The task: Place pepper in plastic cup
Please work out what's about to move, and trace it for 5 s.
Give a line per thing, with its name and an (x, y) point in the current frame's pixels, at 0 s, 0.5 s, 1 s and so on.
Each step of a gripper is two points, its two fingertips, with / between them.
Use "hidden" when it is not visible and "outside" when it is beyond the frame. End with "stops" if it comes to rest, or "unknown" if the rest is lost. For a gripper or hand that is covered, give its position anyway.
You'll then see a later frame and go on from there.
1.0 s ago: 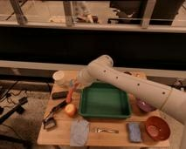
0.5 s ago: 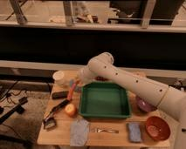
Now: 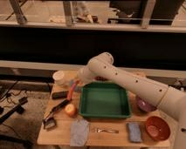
red chili pepper: (72, 90) (70, 85) (71, 81) (73, 78) (75, 76) (75, 76) (74, 77) (73, 78) (73, 79) stops
robot's right gripper: (77, 83)/(75, 81) (75, 78)/(73, 77) (75, 73)/(74, 72) (77, 70)/(75, 69) (78, 68)/(76, 67) (77, 70)/(75, 69) (76, 71)/(75, 69) (76, 70)/(74, 69) (75, 70)/(73, 70) (75, 72)/(73, 71) (79, 73)/(69, 69)

